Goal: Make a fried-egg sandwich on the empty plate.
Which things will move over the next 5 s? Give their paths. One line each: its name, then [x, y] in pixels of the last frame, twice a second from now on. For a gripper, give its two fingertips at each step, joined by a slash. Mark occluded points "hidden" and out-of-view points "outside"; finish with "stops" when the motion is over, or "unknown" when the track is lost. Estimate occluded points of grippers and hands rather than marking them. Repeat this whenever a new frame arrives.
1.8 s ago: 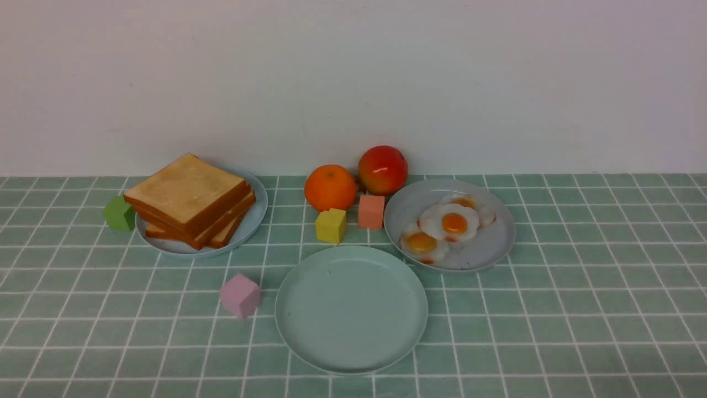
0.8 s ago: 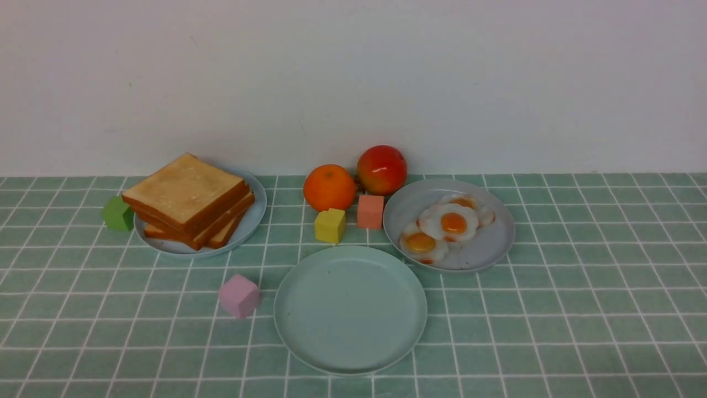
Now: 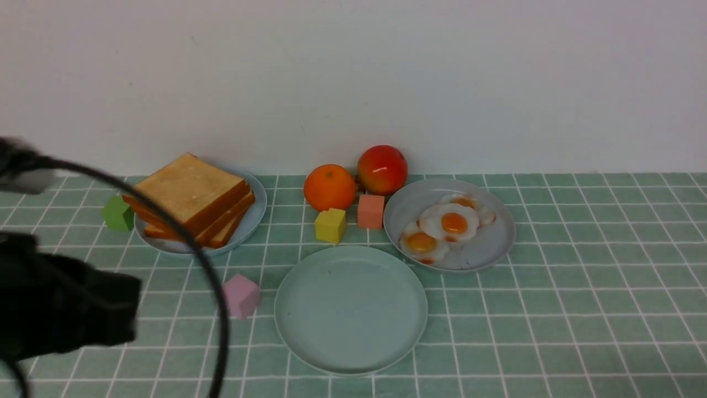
toast slice: [186, 191] [186, 191] [186, 191] [186, 191] [182, 191] [266, 228] [330, 271] [351, 294] [355, 306] stops
robot's left gripper: [126, 292]/[126, 292] [193, 217]/[193, 217] [206, 176]/[207, 176] [210, 185]/[234, 202] [218, 192]/[219, 193] [316, 207]/[318, 208] [382, 283]/[383, 285] [382, 288]/[390, 302] [374, 272]/[395, 301] [297, 191]/[297, 191] [132, 257]/[132, 257]
robot's right gripper: outside outside outside outside outside outside outside outside outside [575, 247]/[585, 246] [481, 220]/[508, 233]

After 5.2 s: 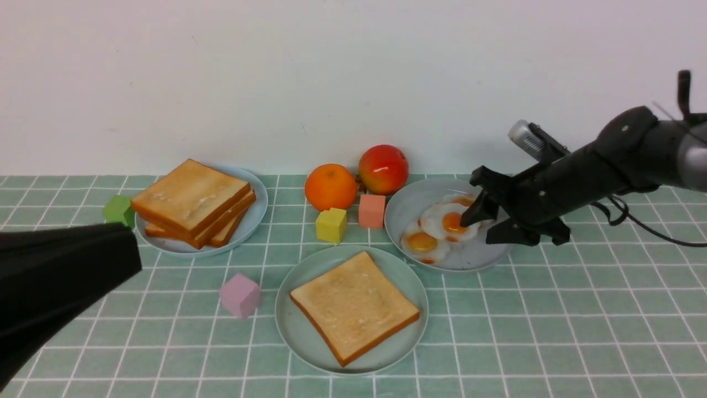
fried egg: [450, 222] [450, 222] [448, 222] [441, 219] [454, 204] [445, 209] [352, 282] [341, 288] [388, 292] [393, 300] hidden
robot's left gripper: [132, 249]/[132, 249] [135, 244]/[135, 244] [140, 248]/[140, 248] [141, 250]/[141, 250] [142, 253]/[142, 253] [123, 283]/[123, 283] [103, 271]/[103, 271] [103, 275]/[103, 275] [104, 281]/[104, 282] stops
robot's right gripper: [465, 220]/[488, 236] [459, 216]/[481, 233] [457, 213]/[477, 228] [456, 218]/[469, 229] [469, 210]/[473, 213] [477, 194]/[480, 195] [357, 269]/[359, 270] [344, 269]/[349, 272] [387, 288]/[412, 300] [408, 276]/[425, 282] [414, 331]/[435, 315]

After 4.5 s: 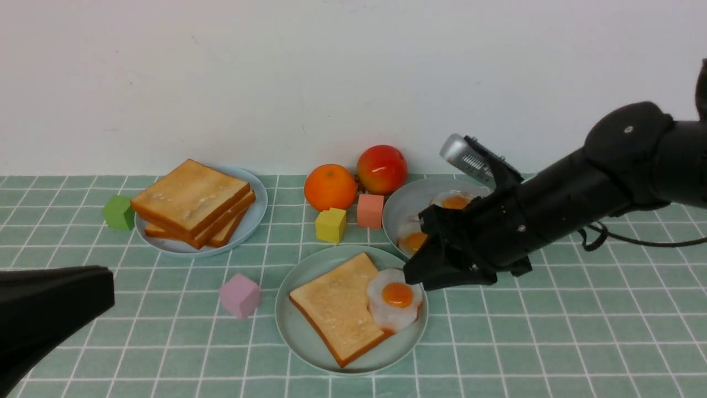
fried egg: [393, 300] hidden hidden hidden hidden [389, 289] hidden hidden hidden [353, 301] [353, 301]
robot's left gripper: [104, 284]/[105, 285] [105, 285]/[106, 285] [102, 294]/[103, 295] [101, 296]/[103, 297] [101, 295]/[103, 296] [101, 294]/[104, 296] [100, 291]/[103, 294] [96, 287]/[101, 289] [96, 286]/[101, 289] [112, 303]/[118, 307] [245, 301]/[245, 301]
robot's right gripper: [406, 277]/[422, 283] [416, 332]/[437, 319] [398, 327]/[410, 287] [397, 344]/[401, 302] [395, 343]/[396, 304] [400, 321]/[400, 312] [400, 299]/[400, 294] [365, 296]/[365, 290] [373, 309]/[373, 300] [390, 310]/[401, 260] [593, 259]/[593, 259]

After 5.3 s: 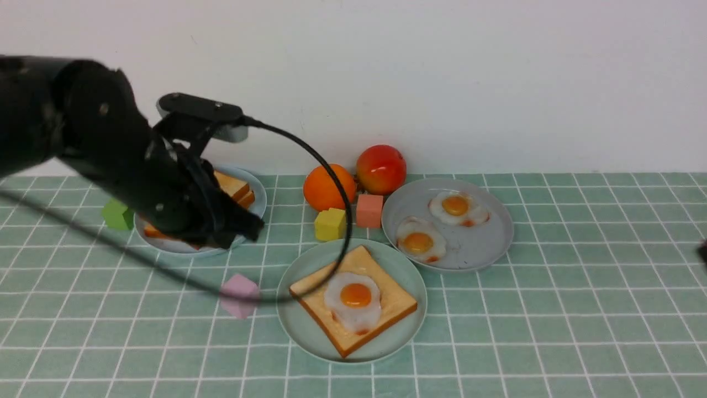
toast slice: [191, 198] [190, 197] [189, 197] [215, 210] [279, 242] [344, 274] [357, 285] [357, 291] stops
robot's left gripper: [228, 242]/[228, 242] [195, 197]/[212, 208] [200, 208]/[214, 219] [201, 189]/[209, 196] [348, 253]/[354, 264] [364, 292]/[370, 303] [362, 301]/[370, 314] [359, 297]/[375, 321] [334, 156]/[334, 156] [109, 364]/[109, 364] outside

